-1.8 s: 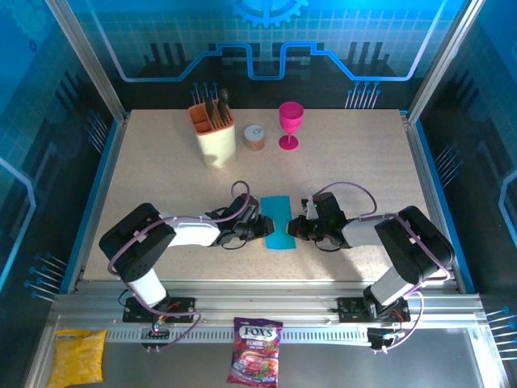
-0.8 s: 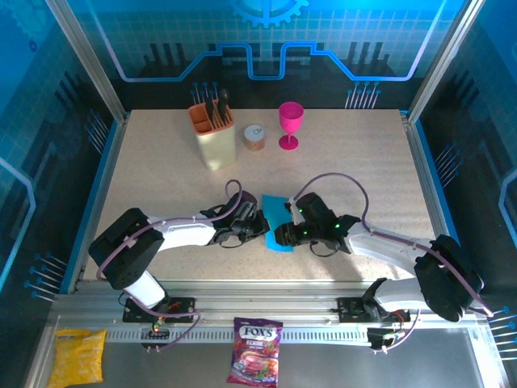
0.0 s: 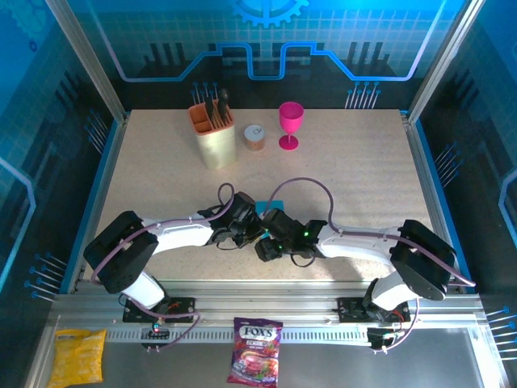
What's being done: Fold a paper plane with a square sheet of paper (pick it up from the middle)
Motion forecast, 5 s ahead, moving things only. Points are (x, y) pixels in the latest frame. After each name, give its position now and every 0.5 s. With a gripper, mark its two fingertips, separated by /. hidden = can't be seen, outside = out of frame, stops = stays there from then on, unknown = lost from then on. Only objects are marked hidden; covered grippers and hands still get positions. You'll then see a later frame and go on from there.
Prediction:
blue sheet of paper: (271, 228) (271, 228) (274, 228) (277, 229) (278, 229) (279, 228) (279, 225) stops
robot's left gripper: (262, 233)/(263, 233) (262, 232)/(262, 232) (252, 228)/(259, 223) (264, 203)/(268, 202) (278, 205)/(280, 205) (279, 214)/(280, 214) stops
robot's right gripper: (261, 249)/(275, 242) (265, 245)/(268, 243) (268, 242)/(268, 241) (271, 247)/(271, 247) (269, 246)/(270, 246) (271, 243)/(271, 243) (275, 237)/(275, 237) (283, 230)/(283, 230) (285, 232)/(286, 232) stops

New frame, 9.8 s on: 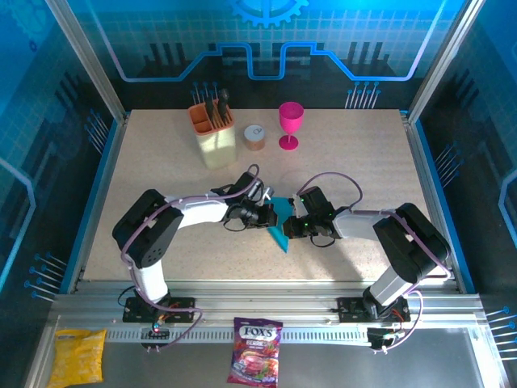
robot's right gripper: (285, 231)/(285, 231) (285, 230)/(285, 230) (285, 230)/(285, 230) (286, 226)/(288, 226) (276, 240)/(276, 240) (276, 242)/(277, 242) (280, 242)/(281, 242) (288, 248)/(289, 248) (303, 254)/(304, 254) (288, 238)/(288, 238) (285, 233)/(286, 233)

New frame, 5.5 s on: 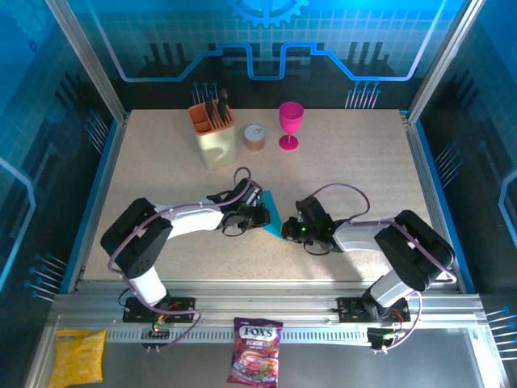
robot's left gripper: (264, 221)/(267, 220) (275, 227)/(276, 227) (271, 229)/(271, 229) (264, 221)/(264, 221) (261, 214)/(261, 213) (255, 208)/(255, 207) (248, 200)/(248, 200) (247, 202)/(247, 202) (263, 215)/(263, 215) (261, 216)/(261, 216) (257, 220)/(257, 220)
robot's right gripper: (284, 231)/(284, 232) (283, 231)/(284, 232) (283, 231)/(284, 232) (282, 230)/(282, 230) (282, 229)/(282, 230) (282, 229)/(282, 229) (282, 229)/(282, 229) (280, 225)/(281, 225) (281, 226)/(281, 226) (285, 221)/(285, 221) (282, 228)/(282, 228)

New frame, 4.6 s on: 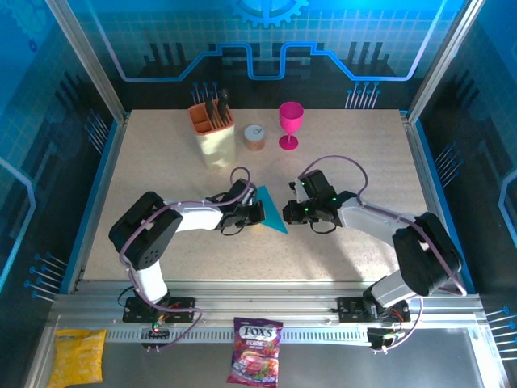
robot's left gripper: (261, 216)/(261, 216) (257, 221)/(257, 221) (256, 221)/(256, 221) (258, 222)/(258, 222) (257, 222)/(258, 222) (257, 222)/(257, 222) (255, 225)/(255, 225) (266, 226)/(267, 226) (258, 228)/(259, 228) (257, 228)/(258, 228) (261, 236)/(261, 236)
robot's right gripper: (284, 217)/(285, 217) (279, 227)/(279, 227) (268, 224)/(268, 225) (280, 230)/(280, 231) (296, 232)/(296, 232) (284, 222)/(285, 222) (276, 227)/(276, 227) (276, 227)/(276, 227) (279, 235)/(280, 235) (284, 233)/(284, 233) (277, 231)/(277, 231)

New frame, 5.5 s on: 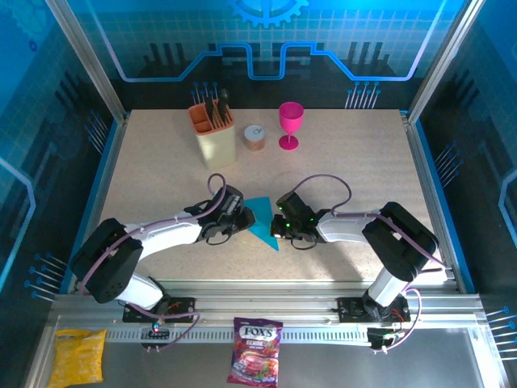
robot's left gripper: (245, 223)/(252, 220) (243, 227)/(250, 224) (242, 227)/(248, 224) (241, 228)/(248, 225) (245, 223)/(250, 221) (245, 223)/(251, 220) (244, 225)/(249, 222) (244, 223)/(247, 222) (246, 220)/(246, 220) (244, 223)/(244, 223) (245, 233)/(245, 233)
robot's right gripper: (274, 229)/(275, 229) (273, 228)/(273, 229) (273, 228)/(273, 228) (273, 228)/(273, 228) (272, 228)/(273, 228) (272, 228)/(273, 228) (272, 228)/(273, 228) (272, 228)/(273, 228) (272, 228)/(273, 228) (271, 222)/(276, 222) (258, 242)/(266, 238)

